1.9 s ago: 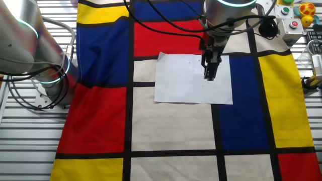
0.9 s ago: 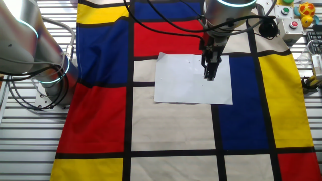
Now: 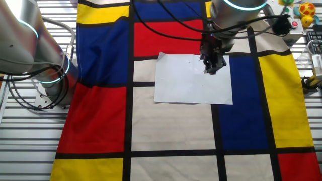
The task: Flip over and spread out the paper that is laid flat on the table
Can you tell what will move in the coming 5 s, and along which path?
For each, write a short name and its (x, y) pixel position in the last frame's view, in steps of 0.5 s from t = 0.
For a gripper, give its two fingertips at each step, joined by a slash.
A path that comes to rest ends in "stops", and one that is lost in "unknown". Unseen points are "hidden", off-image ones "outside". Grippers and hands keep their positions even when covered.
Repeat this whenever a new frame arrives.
gripper: (202, 59)/(207, 73) (204, 66)/(204, 66) (199, 59)/(199, 59) (177, 51)/(177, 51) (169, 51)/(169, 51) (168, 52)/(168, 52) (168, 53)/(168, 53) (169, 53)/(169, 53) (164, 48)/(164, 48) (155, 48)/(157, 51) (155, 50)/(158, 54)

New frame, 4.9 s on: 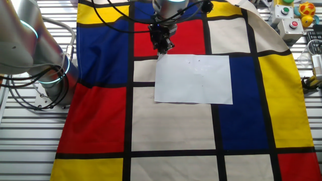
white paper sheet: (194, 79) (194, 79) (194, 79) (194, 79) (193, 79) (189, 78) (180, 71) (170, 62) (166, 61) (166, 66) (167, 71)
gripper: (155, 50)/(158, 54) (156, 53)/(159, 57) (158, 53)/(161, 57) (159, 54)/(161, 58) (161, 57)/(161, 57) (161, 49)/(161, 49) (155, 31)/(155, 31) (154, 19)/(154, 19) (150, 19)/(150, 19) (155, 29)/(155, 29) (161, 46)/(161, 46)

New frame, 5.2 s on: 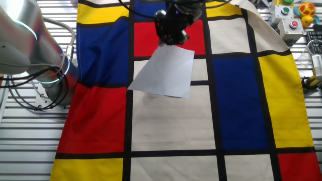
white paper sheet: (167, 72) (166, 73) (166, 73) (166, 73) (166, 74) (166, 69) (162, 54) (143, 33) (141, 51) (138, 60) (139, 61)
gripper: (161, 47)/(161, 47) (160, 46)/(160, 46) (161, 46)/(161, 46) (161, 46)/(161, 46) (160, 46)/(160, 46) (159, 37)/(159, 37) (151, 8)/(151, 8) (147, 2)/(147, 2) (157, 32)/(157, 32) (161, 46)/(161, 46) (162, 49)/(162, 49)

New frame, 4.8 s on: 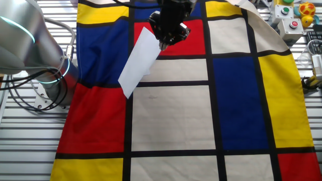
white paper sheet: (139, 61) (139, 61) (139, 61) (139, 61) (138, 60) (140, 60) (155, 66) (166, 80) (174, 91) (177, 94) (183, 100)
gripper: (162, 49)/(162, 49) (163, 48)/(163, 48) (162, 49)/(162, 49) (163, 48)/(163, 48) (164, 48)/(164, 48) (163, 49)/(163, 49) (186, 65)/(186, 65) (200, 81)/(200, 81) (203, 88)/(203, 88) (202, 88)/(203, 89) (198, 83)/(207, 87)

